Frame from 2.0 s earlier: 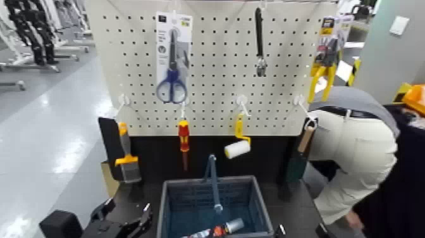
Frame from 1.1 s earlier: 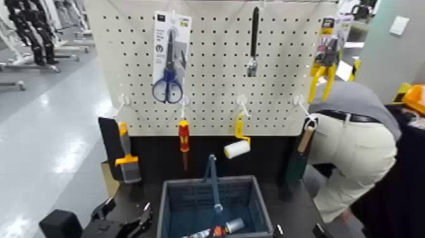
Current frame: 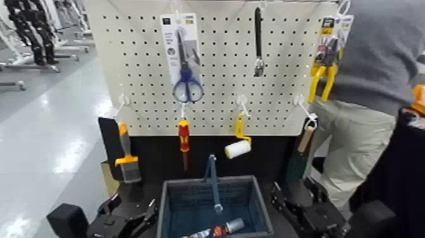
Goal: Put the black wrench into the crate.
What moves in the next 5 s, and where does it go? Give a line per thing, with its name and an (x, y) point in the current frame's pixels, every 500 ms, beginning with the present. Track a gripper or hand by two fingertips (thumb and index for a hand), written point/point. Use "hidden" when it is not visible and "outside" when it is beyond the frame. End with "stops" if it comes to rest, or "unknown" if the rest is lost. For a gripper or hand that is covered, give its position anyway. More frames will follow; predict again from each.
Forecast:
black wrench: (258, 44) (257, 44) (255, 44) (254, 44) (254, 44) (256, 44) (259, 44) (254, 43) (253, 41) (259, 33) (270, 21)
human hand on the right: outside outside outside (409, 119)/(415, 125) (401, 122)/(406, 127) (394, 125)/(395, 132) (386, 129)/(384, 136) (401, 185)/(403, 195) outside outside outside
robot's left gripper: (120, 199)/(155, 204) (124, 195)/(158, 201) (128, 192)/(162, 198) (129, 190)/(163, 196) (131, 188)/(164, 194) (133, 186)/(166, 193) stops
robot's right gripper: (274, 189)/(306, 181) (267, 161)/(296, 151) (260, 131)/(287, 120) (254, 107)/(282, 95) (247, 83)/(277, 69) (242, 65)/(272, 50) (238, 58)/(266, 44) (246, 44)/(256, 39) (252, 39)/(253, 39) (257, 31)/(258, 30) (270, 12)/(272, 11)

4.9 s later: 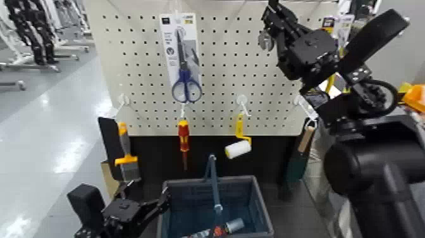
black wrench: (270, 15) (267, 45) (254, 103) (249, 136) (246, 162) (244, 186) (244, 191) (244, 195) (234, 207) (230, 218) (228, 223)
robot's right gripper: (269, 12)/(271, 11) (265, 43)/(266, 43) (252, 101)/(253, 101) (244, 141)/(245, 141) (242, 167)/(243, 167) (243, 180)/(244, 180) (242, 186)/(243, 185) (242, 190)/(243, 190) (240, 194)/(242, 193) (234, 198)/(252, 192) (237, 190)/(257, 183)

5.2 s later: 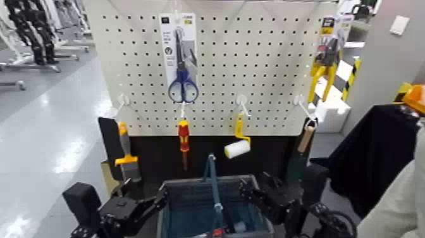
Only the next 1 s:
robot's left gripper: (132, 184)/(165, 189) (132, 187)/(164, 192) (126, 205)/(160, 211)
robot's right gripper: (241, 186)/(263, 178) (260, 200)/(288, 193) (279, 219)/(312, 215)

